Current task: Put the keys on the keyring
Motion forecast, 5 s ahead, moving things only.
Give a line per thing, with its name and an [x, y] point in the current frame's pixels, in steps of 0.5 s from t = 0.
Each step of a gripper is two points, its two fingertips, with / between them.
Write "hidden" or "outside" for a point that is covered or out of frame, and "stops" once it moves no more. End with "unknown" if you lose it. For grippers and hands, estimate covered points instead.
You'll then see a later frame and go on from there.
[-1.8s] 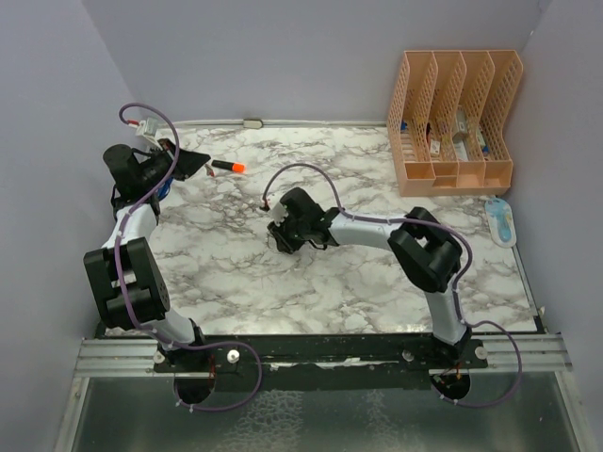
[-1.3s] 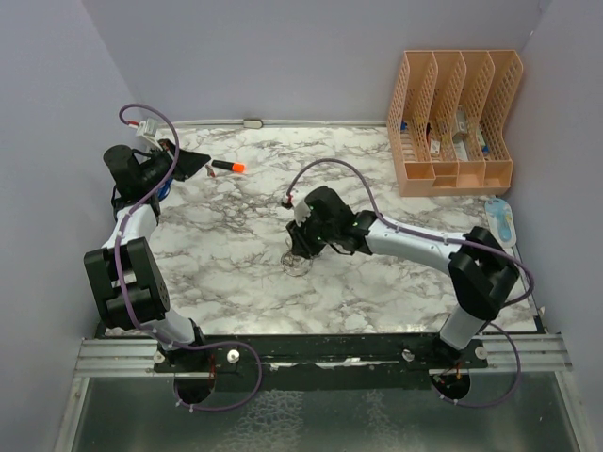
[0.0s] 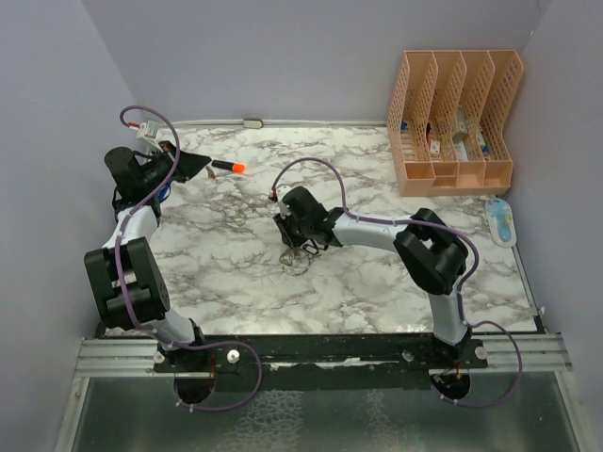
metal keyring with keys: [296, 263] [296, 263] [296, 263] [300, 260] [307, 227] [299, 211] [289, 206] [286, 204] [292, 204] [299, 201] [299, 202]
small red key: [210, 170] [210, 170] [210, 170] [225, 167] [259, 167] [281, 174] [293, 179] [299, 179] stops
robot's left gripper: [209, 157]/[209, 157] [209, 157]/[209, 157] [209, 157]/[209, 157] [220, 153]/[221, 153] [264, 151]/[264, 151] [289, 156]/[289, 156] [298, 166]/[298, 166] [302, 171]/[302, 171] stops
robot's right gripper: [283, 241]/[287, 238] [286, 244]/[291, 241] [291, 246]/[291, 245] [295, 247]/[295, 247] [299, 202]/[300, 202] [300, 185]/[300, 184] [291, 187]/[292, 186] [293, 183]/[294, 182] [297, 183]/[298, 183] [302, 181]/[303, 181] [304, 181]/[304, 180]

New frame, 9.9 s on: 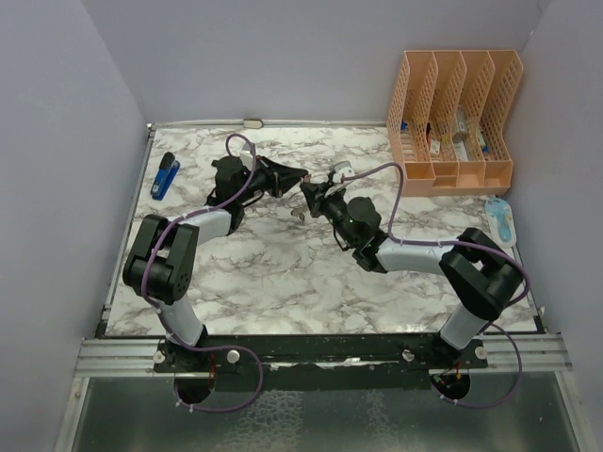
metal keyring with keys: [300, 202] [298, 202] [302, 203] [301, 200] [302, 202] [304, 203] [303, 203] [303, 203] [307, 205] [311, 208] [319, 204]
small red key: [307, 179] [307, 179] [307, 180] [307, 180] [307, 180] [307, 180] [307, 180] [308, 180] [310, 182] [313, 190] [318, 191]
robot's left gripper: [307, 172]/[307, 172] [308, 173]/[308, 172] [308, 174]/[308, 173] [308, 174]/[308, 174] [308, 174]/[308, 174] [308, 174]/[308, 174] [308, 174]/[308, 174] [308, 173]/[308, 173] [308, 173]/[308, 173] [308, 177]/[309, 172] [292, 172]/[295, 156]
robot's right gripper: [302, 183]/[303, 183] [302, 183]/[302, 183] [303, 179]/[303, 179] [303, 182]/[304, 182] [306, 181]/[307, 181] [307, 181]/[307, 180] [306, 181]/[307, 181] [310, 184]/[310, 183] [310, 184]/[311, 184] [312, 190]/[313, 189] [329, 181]/[329, 181]

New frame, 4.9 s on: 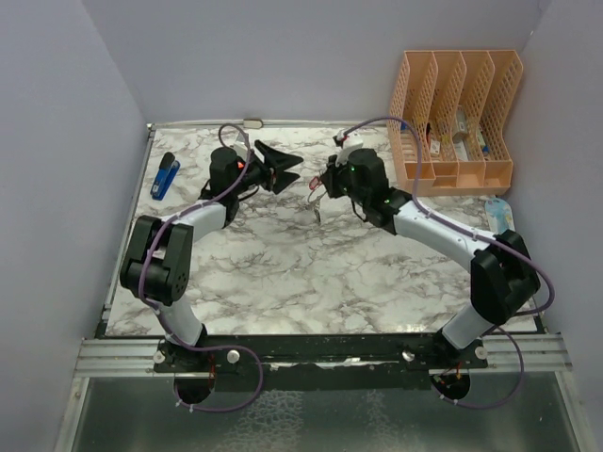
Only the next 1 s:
metal keyring with keys: [317, 201] [331, 219] [332, 226]
small red key: [315, 183] [330, 227] [327, 231]
robot's left gripper: [298, 173]/[301, 158] [268, 174]/[278, 157] [236, 166]/[251, 150]
robot's right gripper: [322, 177]/[322, 177] [339, 216]/[345, 215] [333, 206]/[362, 204]

